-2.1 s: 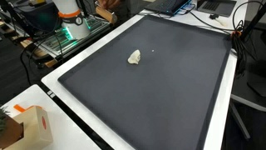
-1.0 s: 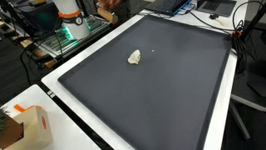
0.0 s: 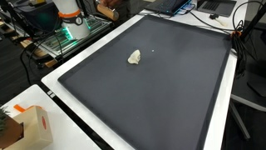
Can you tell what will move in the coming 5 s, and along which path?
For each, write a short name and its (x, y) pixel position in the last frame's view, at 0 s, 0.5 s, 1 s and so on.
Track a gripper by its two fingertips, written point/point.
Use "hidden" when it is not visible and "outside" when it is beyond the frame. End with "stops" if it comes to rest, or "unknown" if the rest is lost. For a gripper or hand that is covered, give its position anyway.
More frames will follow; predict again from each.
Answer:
wooden dough roller: (106, 10) (106, 10) (106, 10) (106, 10) (108, 14) (113, 25) (119, 39) (123, 47) (120, 52) (117, 57) (115, 58)
black robot gripper: outside outside outside outside outside (105, 13)/(110, 11) (108, 30)/(113, 26) (109, 40)/(113, 35) (105, 46)/(109, 40) (101, 51)/(105, 45) (99, 52)/(103, 47)

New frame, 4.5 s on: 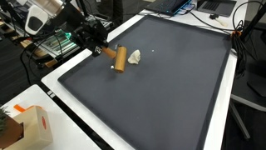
wooden dough roller: (117, 57) (114, 58) (112, 59) (110, 58) (113, 54) (116, 47) (117, 40) (123, 37) (128, 38) (131, 40) (132, 42)
black robot gripper: (101, 51)/(105, 46) (99, 52)/(103, 47) (97, 53)/(101, 47) (97, 52)/(101, 47) (101, 45)/(106, 41) (108, 33)/(113, 31) (113, 20)/(120, 20) (123, 13)/(130, 14) (131, 14)/(137, 15) (136, 18)/(141, 19) (138, 20)/(144, 22)

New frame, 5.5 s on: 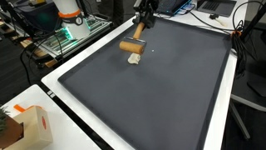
wooden dough roller: (133, 43) (133, 44) (133, 47) (134, 48) (135, 47) (136, 45) (136, 41) (135, 36) (133, 30) (133, 25) (133, 25)
black robot gripper: (139, 23)/(145, 25) (140, 24)/(145, 26) (139, 28)/(145, 29) (140, 30)/(145, 31) (141, 29)/(146, 30) (142, 25)/(148, 27) (142, 19)/(148, 20) (139, 12)/(145, 14) (134, 6)/(141, 8) (133, 2)/(140, 3) (133, 2)/(140, 4)

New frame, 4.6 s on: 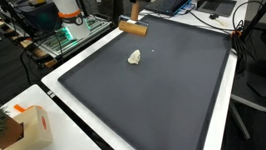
wooden dough roller: (133, 24) (133, 25) (136, 36) (138, 47) (138, 51) (138, 52) (138, 51) (137, 50) (136, 48) (135, 47) (134, 46)
black robot gripper: (133, 1)/(140, 3) (133, 3)/(140, 4) (135, 16)/(142, 17) (138, 30)/(143, 30) (138, 36)/(143, 36) (137, 38)/(142, 38) (137, 39)/(142, 39) (136, 38)/(141, 38) (135, 38)/(140, 38) (134, 37)/(139, 37) (133, 37)/(138, 37)

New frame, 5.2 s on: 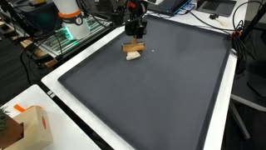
wooden dough roller: (133, 46) (132, 45) (132, 43) (130, 39) (127, 32) (124, 26) (128, 33) (130, 41) (125, 49) (122, 51) (121, 53)
black robot gripper: (132, 37)/(137, 37) (131, 36)/(136, 36) (130, 34)/(135, 34) (128, 28)/(134, 28) (124, 19)/(130, 19) (121, 10)/(127, 10) (125, 17)/(131, 18) (128, 25)/(134, 26) (124, 31)/(130, 33) (123, 33)/(128, 35) (123, 35)/(128, 37)

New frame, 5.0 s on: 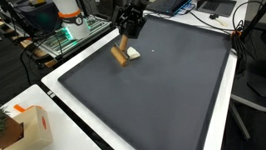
wooden dough roller: (121, 53) (116, 54) (114, 54) (114, 54) (114, 54) (115, 53) (117, 51) (125, 50) (132, 45) (137, 38) (139, 33)
black robot gripper: (123, 35)/(128, 37) (120, 35)/(126, 38) (119, 36)/(124, 39) (120, 36)/(125, 39) (120, 36)/(125, 39) (121, 34)/(127, 37) (123, 32)/(128, 34) (128, 29)/(134, 31) (131, 27)/(137, 29) (134, 26)/(139, 26) (136, 25)/(141, 24)

